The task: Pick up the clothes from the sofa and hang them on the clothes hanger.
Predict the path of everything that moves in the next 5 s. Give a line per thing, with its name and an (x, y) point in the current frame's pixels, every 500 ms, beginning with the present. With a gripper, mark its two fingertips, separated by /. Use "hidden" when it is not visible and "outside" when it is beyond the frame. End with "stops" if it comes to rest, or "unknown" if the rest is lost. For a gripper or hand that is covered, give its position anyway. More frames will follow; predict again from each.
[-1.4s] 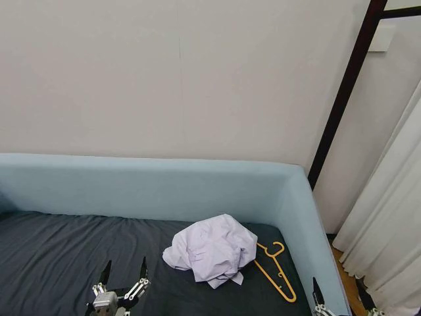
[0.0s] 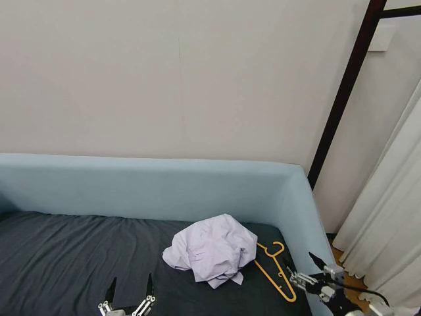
lavender shirt: (212, 249) (212, 249) (212, 249) (212, 249) (212, 249) (212, 249) (212, 249) (213, 247) (215, 243) (213, 247) (204, 274)
robot's left gripper: (116, 279)/(148, 275) (114, 287)/(147, 282) (115, 290)/(148, 287) (112, 290)/(145, 286) (109, 288)/(143, 284) (106, 287)/(139, 283) (113, 291)/(147, 288) (114, 287)/(148, 285) (113, 283)/(147, 281) (104, 287)/(139, 282) (97, 293)/(132, 286)
robot's right gripper: (310, 257)/(286, 260) (283, 257)/(265, 255) (267, 262)/(250, 260) (259, 258)/(244, 254) (256, 257)/(248, 255) (248, 258)/(248, 258) (243, 245)/(243, 245) (239, 203)/(239, 203) (236, 156)/(236, 156) (221, 175)/(221, 175) (194, 218)/(194, 218)

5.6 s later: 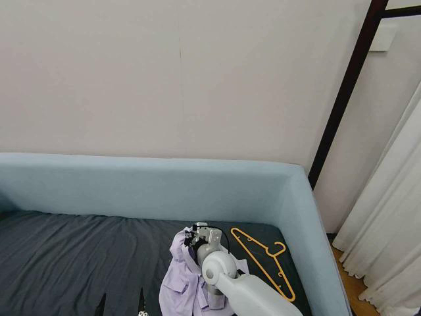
robot's left gripper: (106, 296)/(140, 290) (109, 298)/(142, 292) (138, 284)/(166, 279) (152, 268)/(177, 268) (174, 262)/(197, 259) (183, 260)/(203, 255) (189, 257)/(204, 253) (196, 257)/(200, 256) (192, 259)/(192, 259) (156, 262)/(156, 262) (145, 268)/(146, 268)
robot's right gripper: (189, 232)/(187, 232) (209, 234)/(195, 235) (260, 247)/(238, 246) (276, 255)/(253, 253) (279, 260)/(256, 258) (282, 260)/(258, 257) (280, 260)/(257, 258) (278, 261)/(255, 259) (279, 261)/(256, 259) (271, 255)/(248, 254) (257, 258)/(234, 260)

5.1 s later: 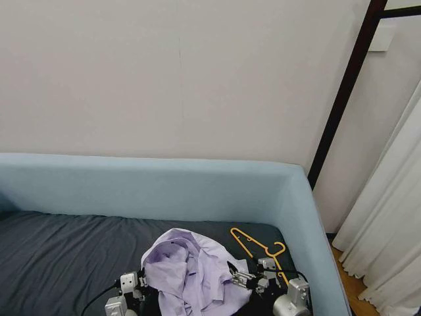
robot's right gripper: (251, 259)/(229, 263) (226, 259)/(205, 265) (199, 254)/(180, 257) (188, 265)/(169, 270) (195, 264)/(176, 267) (213, 265)/(195, 269) (208, 263)/(190, 267) (207, 264)/(189, 269) (205, 265)/(188, 269) (198, 266)/(191, 267) (198, 263)/(198, 263)

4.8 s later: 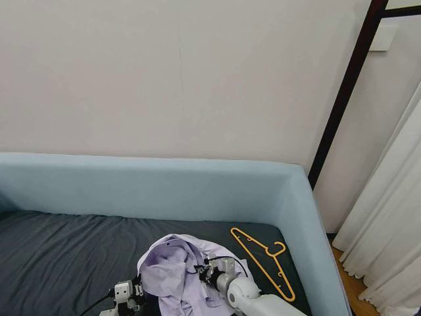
lavender shirt: (196, 277) (195, 273) (195, 251) (201, 217) (182, 180) (186, 159) (210, 175) (182, 214) (174, 243) (178, 267) (179, 269)
robot's left gripper: (139, 275)/(139, 275) (141, 269)/(141, 269) (138, 229)/(138, 229) (137, 169)/(138, 169) (126, 118)/(126, 118) (130, 111)/(130, 111) (118, 105)/(118, 105) (109, 129)/(109, 129) (125, 163)/(125, 163) (139, 214)/(139, 214) (154, 224)/(154, 224)
robot's right gripper: (197, 266)/(195, 266) (203, 252)/(202, 252) (220, 211)/(220, 211) (236, 168)/(236, 168) (232, 113)/(232, 113) (240, 106)/(240, 106) (269, 101)/(269, 101) (244, 138)/(244, 138) (233, 181)/(232, 181) (228, 233)/(228, 233) (224, 236)/(224, 236)

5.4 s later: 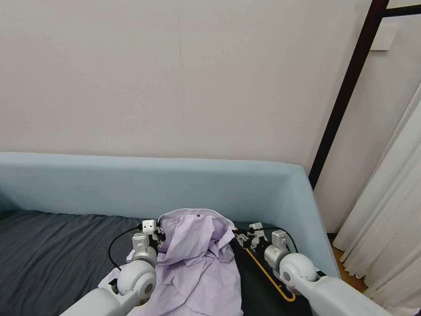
orange clothes hanger: (265, 261) (265, 261) (265, 261) (265, 261) (265, 261) (264, 262) (271, 248) (280, 219) (263, 221) (243, 228) (221, 247)
robot's left gripper: (158, 222)/(159, 222) (159, 224)/(159, 224) (154, 226)/(154, 226) (153, 229)/(153, 229) (154, 228)/(154, 228) (155, 228)/(155, 228) (151, 228)/(151, 228) (152, 227)/(152, 227) (150, 223)/(150, 223) (156, 223)/(156, 223) (157, 222)/(158, 222)
robot's right gripper: (240, 229)/(235, 230) (277, 237)/(262, 238) (279, 257)/(262, 260) (285, 262)/(268, 265) (282, 265)/(274, 266) (277, 266)/(276, 266) (285, 253)/(283, 253) (293, 225)/(291, 225) (284, 218)/(283, 219) (266, 226)/(265, 228) (235, 244)/(235, 245)

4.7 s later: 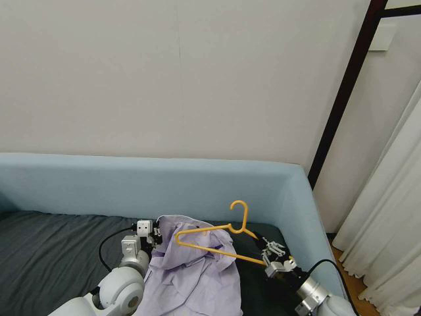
lavender shirt: (180, 273) (180, 274) (181, 275) (184, 275) (184, 273) (182, 270) (180, 267) stops
orange clothes hanger: (230, 239) (221, 245) (222, 239) (223, 231) (220, 228) (216, 224) (220, 217) (220, 216) (210, 209) (210, 210) (214, 212)
robot's left gripper: (157, 222)/(157, 222) (159, 223)/(159, 223) (172, 225)/(172, 225) (198, 226)/(198, 226) (207, 227)/(208, 227) (212, 229)/(212, 229) (197, 248)/(200, 248) (174, 234)/(192, 239) (152, 187)/(174, 201) (151, 181)/(164, 198) (185, 188)/(186, 209)
robot's right gripper: (253, 236)/(252, 237) (234, 241)/(233, 242) (241, 237)/(240, 238) (243, 229)/(242, 230) (239, 226)/(238, 227) (232, 221)/(232, 222) (237, 211)/(236, 212) (238, 210)/(237, 211) (227, 202)/(227, 203) (229, 204)/(228, 205) (235, 207)/(235, 208)

